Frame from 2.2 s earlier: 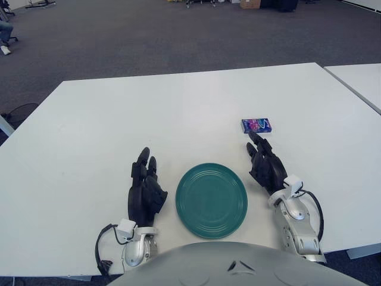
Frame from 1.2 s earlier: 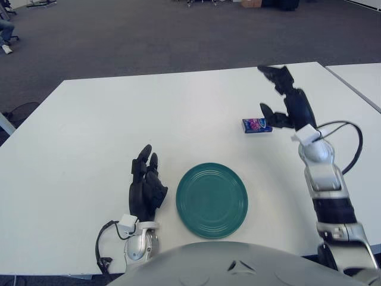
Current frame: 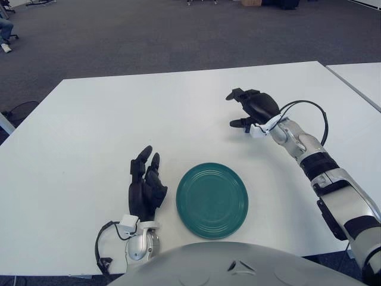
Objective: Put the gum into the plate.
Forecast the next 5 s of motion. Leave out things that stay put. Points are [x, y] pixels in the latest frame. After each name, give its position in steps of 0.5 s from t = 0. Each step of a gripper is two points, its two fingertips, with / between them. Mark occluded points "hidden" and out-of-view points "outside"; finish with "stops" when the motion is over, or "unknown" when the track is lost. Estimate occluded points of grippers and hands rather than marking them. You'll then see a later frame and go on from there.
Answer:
blue and purple gum pack: [257, 125] [261, 125] [265, 124] [268, 124] stops
right gripper: [230, 124]/[226, 99] [237, 130]/[234, 107] [245, 137]/[242, 115] [249, 139]/[248, 118] [250, 138]/[249, 117] [250, 135]/[249, 115] [249, 128]/[249, 106] [251, 122]/[253, 101] [262, 120]/[258, 102] [263, 126]/[260, 108] [257, 133]/[261, 113]

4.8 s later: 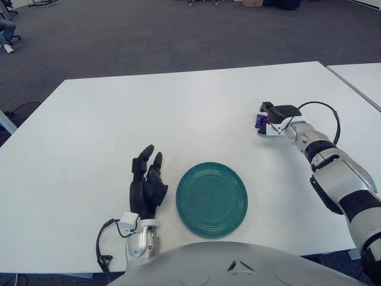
blue and purple gum pack: [270, 123] [271, 124] [271, 125] [274, 128] [271, 124] [261, 111] [252, 98] [229, 85] [217, 122] [217, 164] [222, 183]
right gripper: [258, 132]/[261, 111] [257, 135]/[261, 116] [257, 136]/[261, 118] [261, 137]/[264, 120] [259, 132]/[262, 116] [249, 120]/[252, 103] [239, 108]/[242, 90] [222, 103]/[214, 78] [220, 142]/[201, 117] [228, 182]/[199, 161] [235, 199]/[201, 180]

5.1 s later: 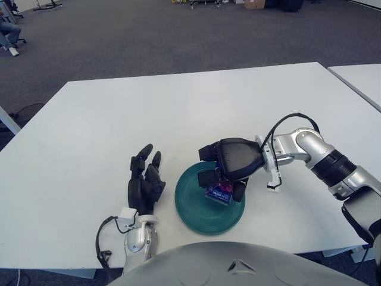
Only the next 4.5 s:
blue and purple gum pack: [223, 184] [214, 195] [210, 203] stops
left gripper: [150, 164]/[152, 144] [150, 164]/[152, 144] [148, 164]/[149, 144] [149, 156]/[148, 138] [149, 153]/[149, 135] [149, 151]/[150, 133] [150, 154]/[151, 135] [148, 158]/[150, 138] [144, 162]/[147, 141] [142, 164]/[145, 142]
right gripper: [236, 200]/[202, 182] [226, 212]/[194, 190] [230, 208]/[187, 190] [231, 205]/[181, 187] [226, 189]/[183, 162] [220, 169]/[187, 133] [227, 144]/[206, 112] [243, 135]/[230, 112] [245, 141]/[231, 121] [243, 145]/[230, 124]

